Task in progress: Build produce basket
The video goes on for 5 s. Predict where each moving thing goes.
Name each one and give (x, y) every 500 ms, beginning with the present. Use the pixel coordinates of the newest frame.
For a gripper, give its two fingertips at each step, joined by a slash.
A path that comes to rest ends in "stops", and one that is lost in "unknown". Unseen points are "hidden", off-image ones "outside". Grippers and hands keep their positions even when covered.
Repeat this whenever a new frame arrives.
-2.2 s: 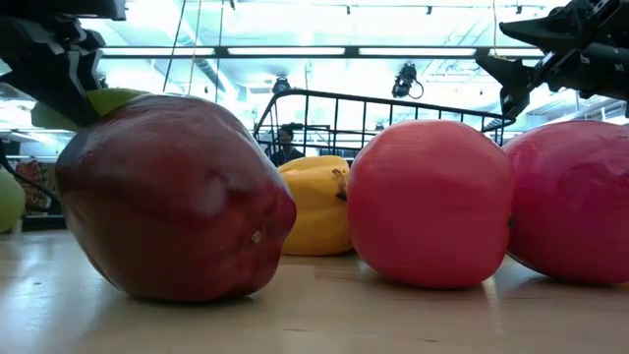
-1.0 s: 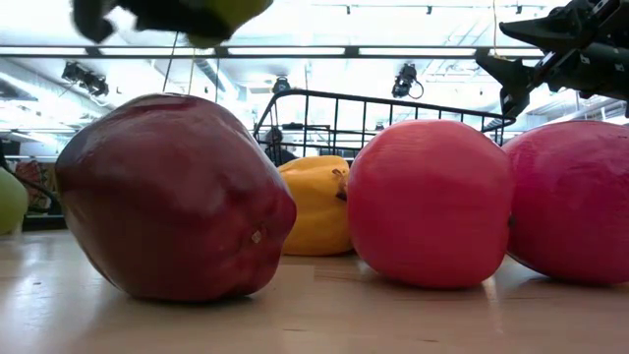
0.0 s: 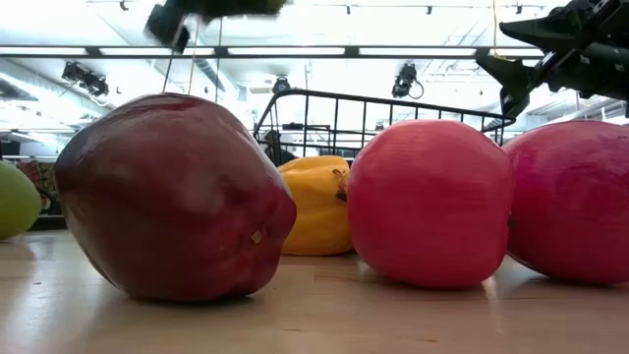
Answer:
green cucumber: (246, 0) (284, 36) (321, 73) (338, 117) (329, 150) hidden hidden hidden hidden hidden hidden
robot's left gripper: outside/(280, 10) outside (351, 55)/(348, 31) (330, 142)/(335, 128) (321, 164)/(326, 151) (345, 100)/(341, 79) (306, 60)/(275, 39) (235, 120)/(200, 110) (250, 138)/(203, 131) (237, 184)/(173, 184) (223, 187)/(163, 184)

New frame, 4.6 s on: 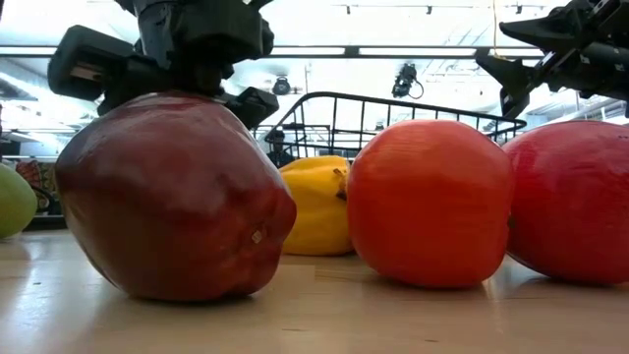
orange bell pepper: hidden hidden hidden hidden hidden hidden hidden hidden (185, 126) (205, 15) hidden
robot's left gripper: (231, 185)/(169, 184) (223, 186)/(163, 183) (223, 160)/(181, 153) (209, 145)/(170, 134) (220, 154)/(177, 130) (202, 202)/(141, 205) (183, 218)/(115, 223) (183, 198)/(123, 207) (213, 121)/(172, 137) (224, 21)/(201, 23) outside

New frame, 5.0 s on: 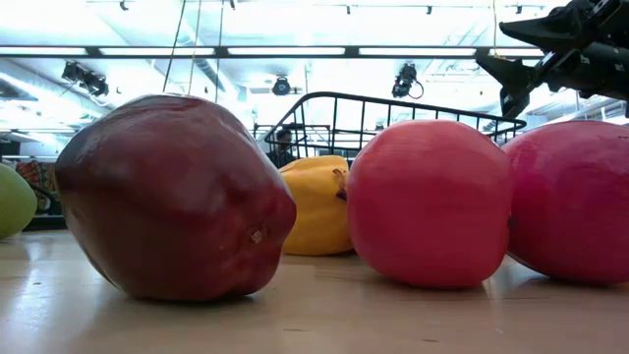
orange bell pepper: hidden hidden hidden hidden hidden (286, 0) (291, 26) (295, 35) (334, 9) (371, 106) hidden
robot's left gripper: outside outside outside outside outside outside (306, 20)/(279, 33) (319, 15)/(279, 59) outside/(328, 20) (378, 99)/(373, 107) (377, 148)/(374, 156)

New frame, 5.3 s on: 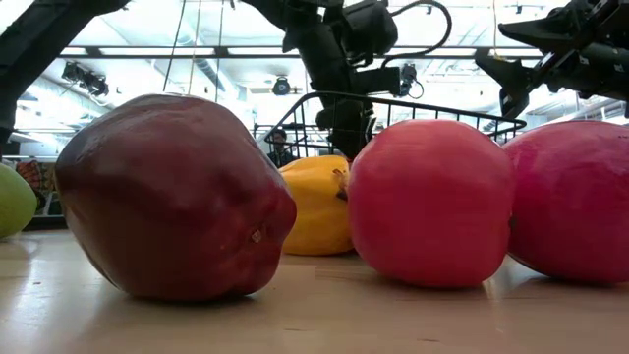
robot's left gripper: (375, 163)/(371, 171) (376, 150)/(367, 160) (390, 109)/(370, 97) (386, 87)/(354, 48) (386, 82)/(366, 37) (403, 61)/(416, 18) outside outside outside outside outside

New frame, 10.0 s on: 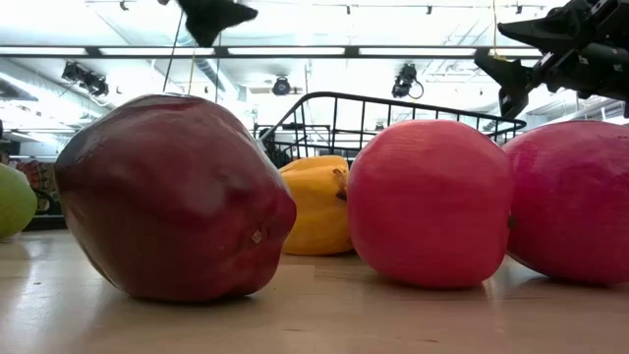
dark red apple: (175, 199) (175, 199) (175, 199) (175, 199) (175, 199) (164, 196) (161, 194) (191, 113) (232, 4) (249, 0) (254, 0)
robot's left gripper: (256, 11)/outside (208, 86)/(150, 20) (190, 114)/(135, 50) (239, 21)/outside (262, 49)/outside (248, 197)/(72, 247) (235, 223)/(94, 267) (242, 125)/(170, 143) (259, 20)/(228, 31) (256, 13)/outside outside

